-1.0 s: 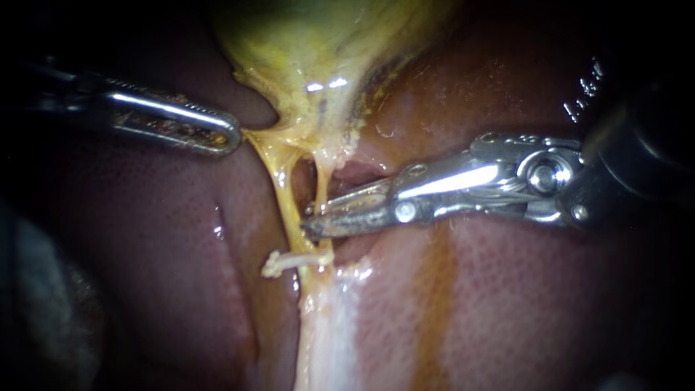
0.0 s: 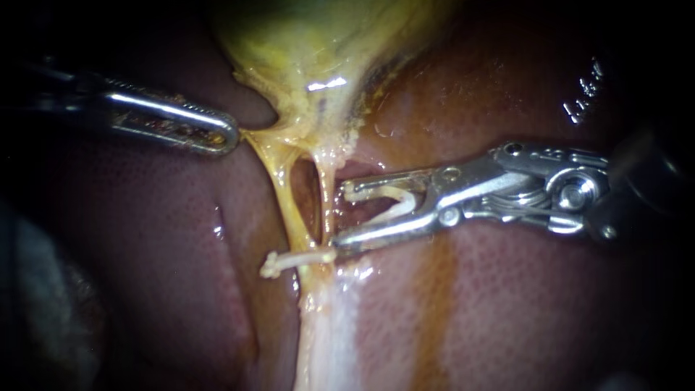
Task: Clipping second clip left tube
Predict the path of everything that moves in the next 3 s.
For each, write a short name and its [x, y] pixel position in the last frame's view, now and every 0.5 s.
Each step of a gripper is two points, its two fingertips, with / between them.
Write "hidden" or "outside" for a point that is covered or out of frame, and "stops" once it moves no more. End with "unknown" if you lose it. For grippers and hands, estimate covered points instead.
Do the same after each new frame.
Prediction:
white surgical clip: [380, 211] [391, 226] [357, 228] [351, 227] [329, 229] [309, 247] [290, 268]
right gripper: [342, 187]/[332, 243] [351, 202]/[340, 264] [318, 203]/[303, 266] [317, 203]/[301, 261] [301, 209]/[281, 262] [277, 228]/[258, 282] [250, 249]/[236, 306]

